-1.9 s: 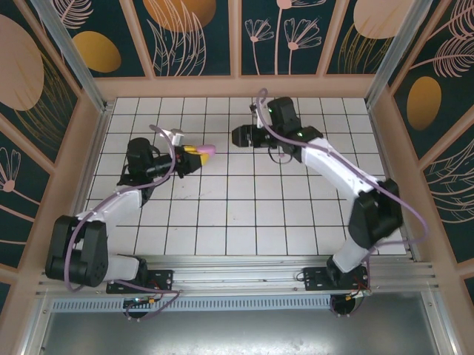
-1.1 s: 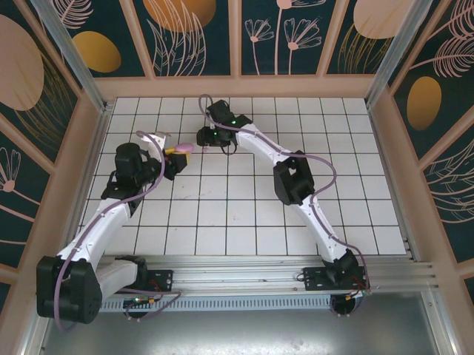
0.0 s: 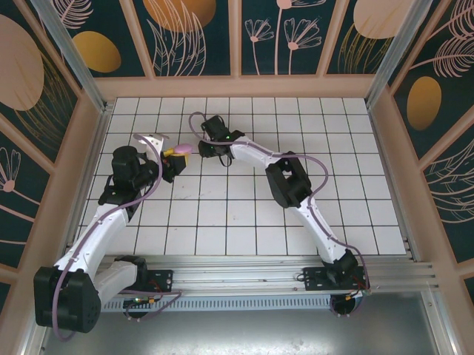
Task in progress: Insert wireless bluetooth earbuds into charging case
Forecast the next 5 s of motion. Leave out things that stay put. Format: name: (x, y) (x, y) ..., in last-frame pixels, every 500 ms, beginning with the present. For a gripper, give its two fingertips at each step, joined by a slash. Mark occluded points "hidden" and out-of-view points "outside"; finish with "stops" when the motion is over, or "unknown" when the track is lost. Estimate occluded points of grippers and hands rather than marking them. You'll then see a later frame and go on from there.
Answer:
pink oval charging case: (183, 150) (192, 158) (197, 161) (201, 163) stops
robot's left gripper: (178, 151)/(185, 154) (188, 159)/(193, 163) (201, 163)/(204, 169) stops
robot's right gripper: (202, 149)/(208, 147) (222, 166)/(226, 165) (238, 182)/(248, 176) (240, 169)/(249, 169) (231, 182)/(235, 184) (238, 175)/(242, 177) (236, 169)/(240, 171) (238, 170)/(245, 172) (239, 164)/(246, 165) (237, 169)/(243, 169) (237, 171)/(244, 171)

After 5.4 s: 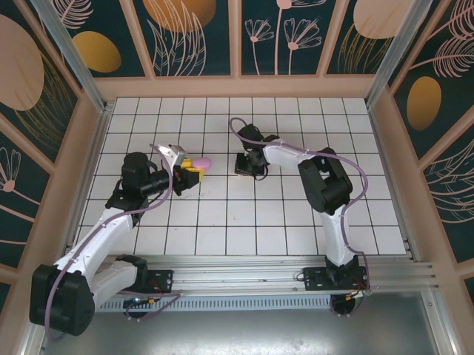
pink oval charging case: (201, 163) (201, 163) (203, 161) (208, 159) (213, 158) (212, 157) (213, 158) (214, 159) (215, 160) (216, 160) hidden
small pink earbud: (241, 172) hidden hidden hidden hidden (216, 167) (214, 165) (212, 164) hidden hidden hidden
robot's left gripper: (198, 164)/(202, 168) (197, 163)/(202, 168) (197, 162)/(202, 167) (208, 160)/(212, 165) (209, 157)/(213, 163) (209, 156)/(213, 162) (211, 160)/(216, 166) stops
robot's right gripper: (238, 171)/(243, 171) (236, 172)/(240, 173) (239, 160)/(242, 160) (223, 167)/(225, 167) (220, 163)/(221, 163) (220, 161)/(222, 161) (221, 154)/(223, 154) (217, 153)/(219, 153) (211, 158)/(213, 158) stops

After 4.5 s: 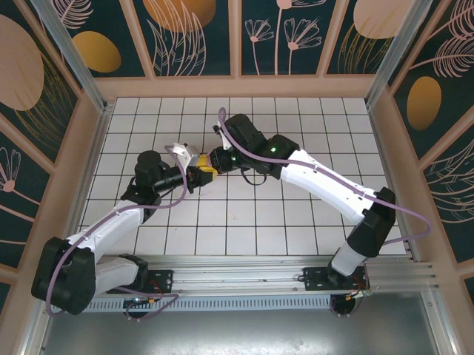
robot's right gripper: (212, 158)/(214, 157) (210, 157)/(213, 156) (207, 161)/(216, 157) (218, 151)/(229, 150) (221, 149)/(231, 148) (230, 145)/(239, 144) (236, 156)/(240, 155) (274, 149)/(283, 154) (273, 142)/(282, 147) (276, 145)/(286, 150) (278, 151)/(286, 155)

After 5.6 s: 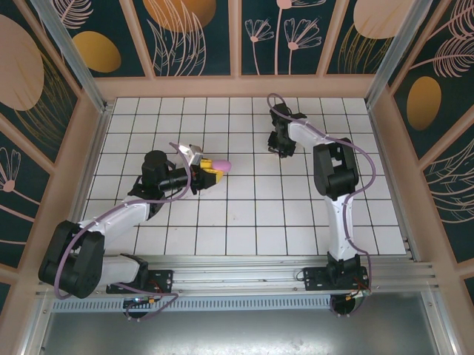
pink oval charging case: (221, 166) (220, 166) (220, 165) (221, 161) (221, 157) stops
small pink earbud: (281, 155) hidden hidden (224, 169) hidden hidden (224, 159) stops
robot's left gripper: (219, 166)/(222, 171) (218, 165)/(221, 171) (218, 165)/(221, 170) (219, 158)/(222, 164) (219, 157)/(222, 163) (217, 154)/(220, 160) (218, 159)/(221, 164) stops
robot's right gripper: (274, 150)/(279, 152) (273, 152)/(275, 153) (252, 144)/(254, 144) (234, 160)/(235, 159) (224, 168)/(225, 167) (223, 162)/(223, 162) (224, 153)/(225, 153) (225, 152)/(225, 152) (223, 153)/(224, 153) (223, 155)/(225, 154) (223, 155)/(228, 152)

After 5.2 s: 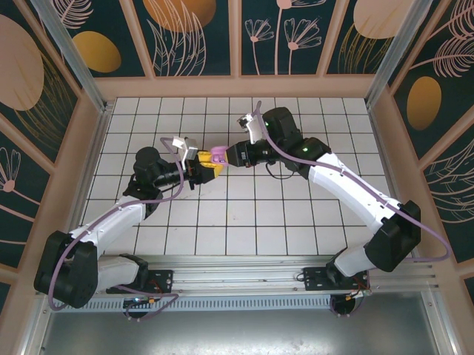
pink oval charging case: (220, 157) (221, 154) (222, 152) (220, 149) (217, 147) (233, 141) (238, 157) (240, 163) stops
robot's left gripper: (219, 158)/(222, 164) (219, 157)/(222, 164) (221, 151)/(223, 157) (220, 148)/(223, 154) (216, 145)/(219, 153) (188, 140)/(209, 155) (167, 152)/(193, 158) (161, 154)/(188, 159) (147, 157)/(175, 157) (126, 167)/(154, 162) (124, 169)/(151, 162)
robot's right gripper: (224, 154)/(230, 152) (231, 148)/(238, 145) (234, 135)/(242, 133) (222, 145)/(228, 145) (221, 145)/(222, 145) (239, 133)/(242, 134) (238, 155)/(241, 156) (240, 159)/(248, 161) (243, 157)/(263, 160) (295, 134)/(321, 137) (322, 160)/(348, 165)

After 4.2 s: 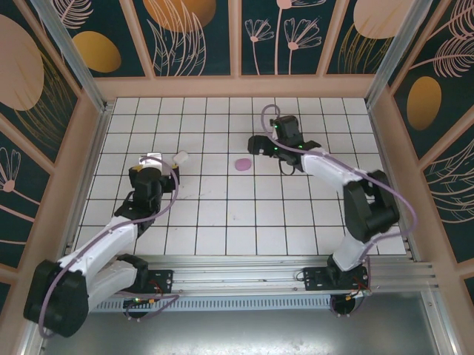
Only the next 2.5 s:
robot's left gripper: (141, 167)/(169, 166) (119, 172)/(146, 164) (122, 170)/(149, 163) (125, 167)/(152, 162) (126, 161)/(152, 157) unknown
robot's right gripper: (252, 144)/(275, 144) (323, 148)/(349, 156) (322, 161)/(348, 165) stops

